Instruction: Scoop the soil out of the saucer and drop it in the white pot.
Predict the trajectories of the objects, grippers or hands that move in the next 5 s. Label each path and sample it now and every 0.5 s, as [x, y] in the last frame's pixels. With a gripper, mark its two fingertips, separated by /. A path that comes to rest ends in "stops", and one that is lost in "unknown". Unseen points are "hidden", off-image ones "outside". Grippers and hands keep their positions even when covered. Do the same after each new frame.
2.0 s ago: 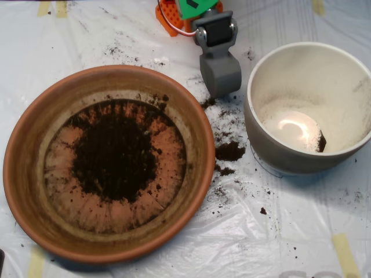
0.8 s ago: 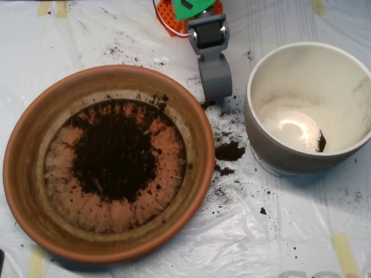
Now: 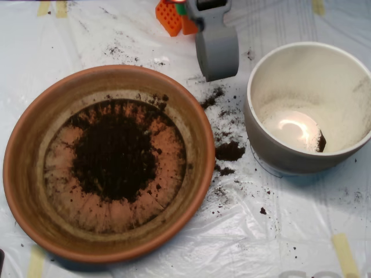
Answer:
gripper: [220, 74]/[222, 73] [192, 72]/[189, 68] [169, 89]/[165, 99] [144, 96]/[129, 118] [136, 116]/[115, 158] [140, 125]/[122, 177] [137, 144]/[124, 185] [136, 155]/[133, 164] [138, 153]/[137, 154] [154, 138]/[154, 139] [213, 108]/[213, 109]

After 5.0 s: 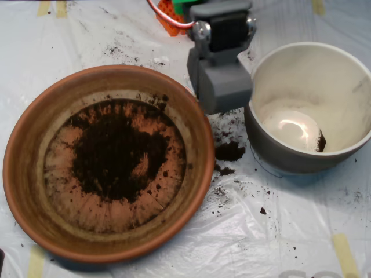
gripper: [218, 106]/[219, 107] [303, 83]/[304, 83] [310, 84]/[361, 95] [304, 85]/[361, 99] [302, 79]/[362, 95] [287, 82]/[333, 102] [192, 101]/[194, 132] [156, 113]/[138, 148] [133, 120]/[103, 162] [126, 131]/[95, 177] [128, 137]/[103, 183]

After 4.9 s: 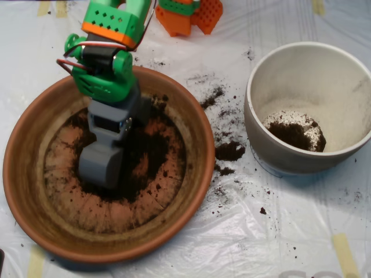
gripper: [129, 135]/[102, 183] [121, 152]/[111, 168] [125, 155]/[124, 156] [129, 150]/[129, 151] [167, 127]/[167, 128] [245, 102]/[246, 103] [318, 73]/[323, 74] [306, 75]/[349, 84] [292, 79]/[333, 92] [207, 91]/[214, 114] [134, 104]/[105, 132]

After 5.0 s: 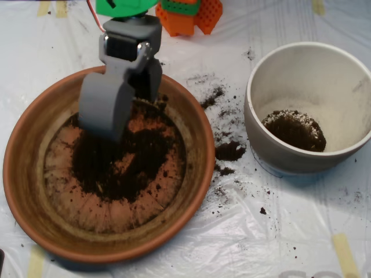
gripper: [134, 104]/[105, 132] [120, 114]/[80, 151] [114, 130]/[77, 171] [117, 127]/[77, 175] [119, 132]/[88, 176] [107, 147]/[102, 153] [109, 148]/[109, 149] [134, 131]/[134, 132] [213, 78]/[214, 78] [292, 62]/[292, 63] [303, 85]/[330, 96]

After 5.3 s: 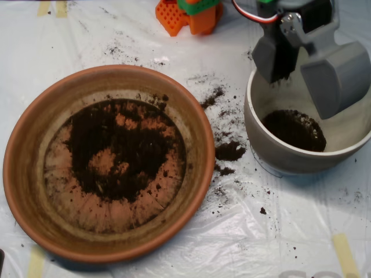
gripper: [296, 86]/[337, 106] [285, 80]/[311, 97] [168, 102]/[153, 124] [101, 107]/[60, 129] [97, 120]/[58, 142] [98, 126]/[65, 153] [94, 130]/[73, 149] [100, 127]/[100, 127] [121, 126]/[121, 126] [179, 106]/[179, 107] [276, 70]/[276, 70]

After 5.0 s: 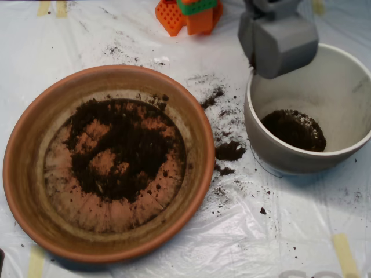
gripper: [276, 70]/[276, 70] [309, 72]/[342, 86] [302, 76]/[336, 94] [276, 82]/[298, 101] [175, 105]/[169, 129] [162, 108]/[148, 154] [156, 127]/[141, 179] [152, 132]/[137, 189] [150, 131]/[138, 181] [148, 139]/[138, 178] [158, 144]/[153, 175]

